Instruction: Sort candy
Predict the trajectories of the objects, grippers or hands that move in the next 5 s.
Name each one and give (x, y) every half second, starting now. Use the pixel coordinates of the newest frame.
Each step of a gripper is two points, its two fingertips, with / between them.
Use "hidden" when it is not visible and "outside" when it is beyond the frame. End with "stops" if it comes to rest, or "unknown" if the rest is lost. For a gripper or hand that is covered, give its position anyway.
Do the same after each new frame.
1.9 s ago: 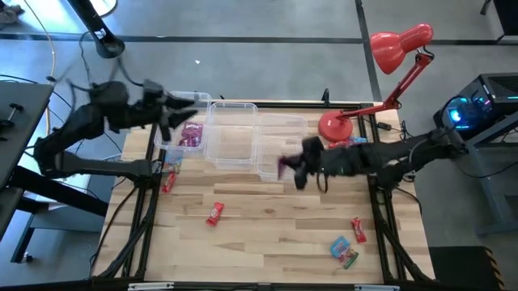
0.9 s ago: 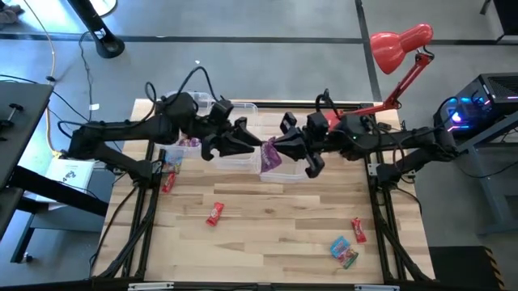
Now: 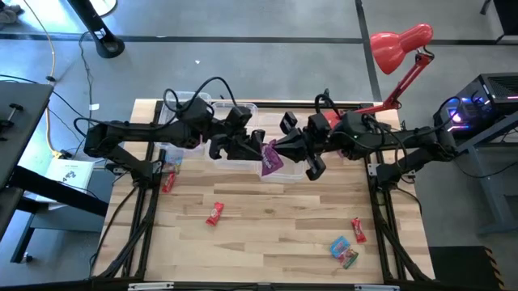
purple candy packet: (271, 158) (270, 154) (251, 144) (185, 136) (188, 137) (181, 141) stops
robot's left gripper: (271, 156)/(262, 159) (265, 157)/(264, 157) (251, 145)/(250, 146) (178, 120)/(178, 120) (175, 126)/(178, 128) (188, 129)/(195, 134) (170, 156)/(178, 160) (163, 178)/(172, 183) (166, 180)/(176, 182) (162, 180)/(173, 179) (170, 181)/(180, 180)
robot's right gripper: (271, 146)/(271, 146) (268, 142)/(266, 137) (291, 129)/(286, 117) (283, 132)/(282, 122) (280, 130)/(279, 120) (288, 132)/(286, 123) (289, 143)/(287, 133) stops

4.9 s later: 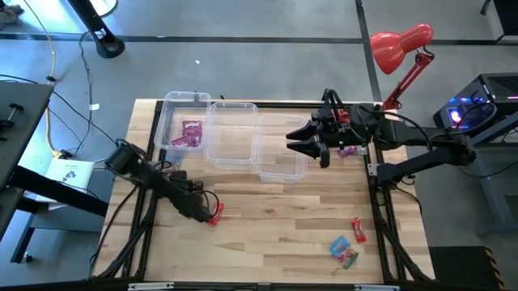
red candy bar: (169, 182) hidden hidden (169, 179) (169, 178) (169, 178) (169, 178) (167, 180) (166, 181) (166, 181) (191, 186)
clear plastic container: (231, 135) (231, 135) (231, 135) (231, 135) (231, 135) (231, 135) (231, 135) (231, 135) (233, 130) (234, 124) (235, 121)
robot's left gripper: (172, 181)/(181, 181) (190, 186)/(200, 187) (173, 185)/(183, 186) (165, 181)/(175, 182) (169, 179)/(172, 179) (193, 190)/(193, 190) (171, 190)/(171, 190) (166, 186)/(166, 186) (171, 180)/(171, 180) (165, 175)/(165, 175) (165, 196)/(165, 196)
robot's right gripper: (287, 145)/(287, 137) (287, 139)/(287, 132) (287, 137)/(288, 130) (287, 131)/(289, 125) (281, 135)/(284, 130) (279, 137)/(282, 132) (279, 136)/(282, 130) (274, 135)/(277, 129) (268, 141)/(271, 135) (268, 140)/(271, 134) (268, 146)/(271, 139)

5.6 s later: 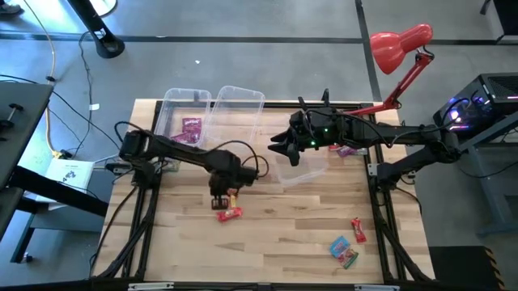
red candy bar: (230, 192) (229, 198) (229, 199) hidden (221, 145) (230, 126) (237, 120) (239, 127) stops
red candy bar: (230, 214) (230, 214) (230, 214) (230, 214) (230, 214) (230, 214) (230, 214) (230, 214) (230, 214) (229, 190) (231, 150)
robot's left gripper: (216, 192)/(216, 192) (210, 204)/(210, 205) (218, 193)/(221, 205) (221, 193)/(225, 206) (224, 180)/(225, 184) (221, 114)/(222, 116) (227, 124)/(234, 132) (216, 190)/(219, 202) (225, 208)/(226, 221) (219, 205)/(220, 210) (220, 134)/(222, 138)
robot's right gripper: (269, 147)/(272, 140) (271, 154)/(272, 147) (273, 159)/(275, 151) (275, 159)/(276, 152) (275, 160)/(276, 152) (272, 156)/(273, 148) (271, 156)/(272, 148) (272, 156)/(273, 148) stops

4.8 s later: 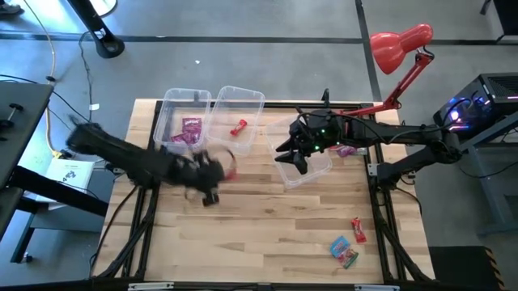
red candy bar: (228, 175) (235, 112) (239, 133) (233, 137) stops
red candy bar: (358, 230) (358, 230) (358, 230) (358, 230) (358, 231) (359, 233) (342, 222) (299, 191) (258, 133) (239, 129) (235, 132)
robot's left gripper: (222, 177)/(223, 181) (229, 114)/(232, 117) (234, 127)/(239, 136) (220, 134)/(225, 141) (225, 131)/(229, 138) (225, 131)/(229, 138) (224, 126)/(222, 135) (177, 98)/(167, 109) (226, 124)/(217, 134) (212, 119)/(198, 131) (212, 121)/(199, 133)
robot's right gripper: (276, 159)/(277, 151) (276, 151)/(276, 142) (286, 153)/(285, 145) (329, 217)/(335, 211) (350, 224)/(359, 221) (348, 227)/(358, 226) (350, 227)/(351, 226) (300, 196)/(301, 195) (255, 121)/(255, 121) (234, 116)/(237, 112) (247, 126)/(249, 116)

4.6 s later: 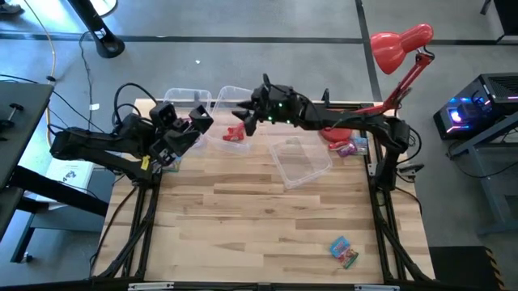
blue candy packet: (344, 252) (344, 252) (344, 252) (344, 252) (344, 251) (341, 247) (339, 243) (300, 196) (293, 157) stops
robot's left gripper: (212, 120)/(199, 132) (214, 122)/(202, 134) (219, 115)/(209, 126) (224, 117)/(213, 127) (226, 118)/(216, 128) (227, 118)/(217, 128) (225, 116)/(215, 126) (208, 101)/(197, 112) (216, 111)/(205, 121) (216, 111)/(206, 121) (219, 113)/(210, 123)
robot's right gripper: (234, 112)/(238, 106) (255, 143)/(257, 133) (306, 211)/(305, 197) (339, 247)/(347, 237) (338, 244)/(349, 238) (342, 241)/(350, 237) (343, 236)/(343, 236) (305, 193)/(305, 193) (298, 145)/(298, 145) (304, 158)/(306, 156) (316, 148)/(324, 142)

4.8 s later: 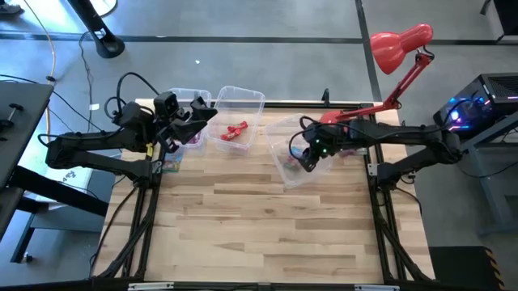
purple candy packet: (346, 150) (346, 150) (346, 150) (346, 150) (346, 150) (346, 150) hidden hidden (327, 198) stops
red candy bar: hidden hidden (339, 145) (339, 145) (339, 145) (338, 146) (334, 152) (329, 164) (325, 187) (315, 202) (312, 203)
blue candy packet: (295, 158) (294, 156) (293, 155) (283, 156) (275, 158) stops
clear plastic container: (299, 150) (301, 147) (303, 144) (294, 145) (286, 147) stops
robot's left gripper: (217, 111)/(207, 121) (224, 116)/(215, 125) stops
robot's right gripper: (302, 156)/(308, 150) (339, 141)/(349, 138) (342, 143)/(351, 146) (327, 131)/(335, 133) (337, 142)/(346, 144) (338, 144)/(345, 148) (336, 146)/(337, 146) (323, 159)/(324, 159) (328, 194)/(328, 194) (325, 195)/(330, 194) (314, 200)/(318, 199)

